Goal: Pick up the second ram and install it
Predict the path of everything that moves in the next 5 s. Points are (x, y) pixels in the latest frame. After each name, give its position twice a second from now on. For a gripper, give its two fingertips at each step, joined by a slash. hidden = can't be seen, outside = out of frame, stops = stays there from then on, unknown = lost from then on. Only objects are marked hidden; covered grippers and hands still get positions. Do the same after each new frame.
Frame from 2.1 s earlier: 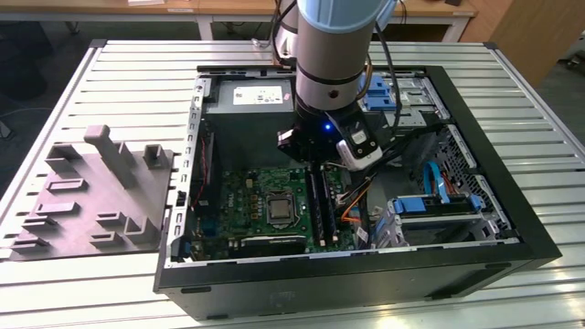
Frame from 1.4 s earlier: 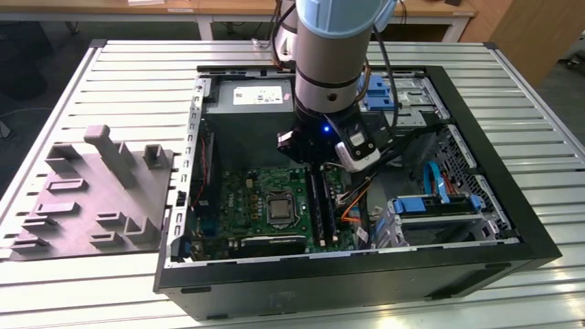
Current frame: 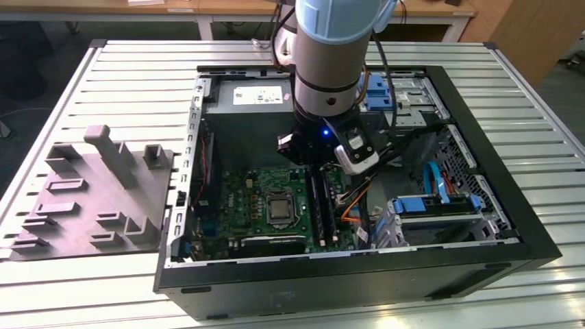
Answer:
gripper: (317, 177)/(316, 177) (317, 177)/(316, 177) (317, 174)/(317, 174) (318, 170)/(318, 170) (318, 170)/(318, 170) (319, 175)/(319, 175) (320, 181)/(320, 181) (321, 188)/(321, 188) (322, 195)/(322, 195) (323, 201)/(323, 201) (324, 206)/(324, 206)

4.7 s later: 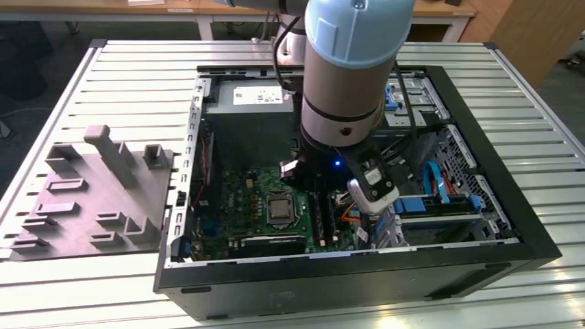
gripper: (324, 203)/(323, 203) (324, 207)/(324, 207) (324, 210)/(324, 210) (325, 215)/(325, 215) (325, 215)/(325, 215) (325, 217)/(325, 217) (325, 220)/(325, 220) stops

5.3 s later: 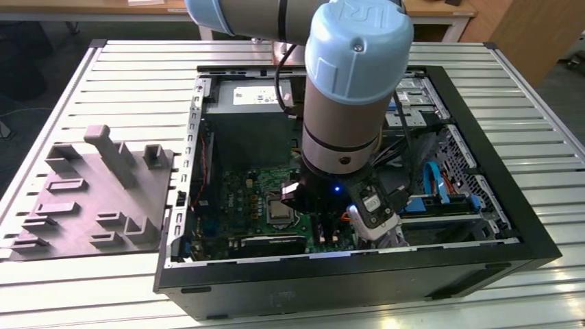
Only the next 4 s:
gripper: (324, 223)/(324, 223) (325, 222)/(324, 222) (325, 219)/(325, 219) (326, 216)/(326, 216) (327, 215)/(326, 215) (326, 211)/(326, 211) (325, 207)/(325, 207) (324, 201)/(324, 201) (323, 197)/(323, 197)

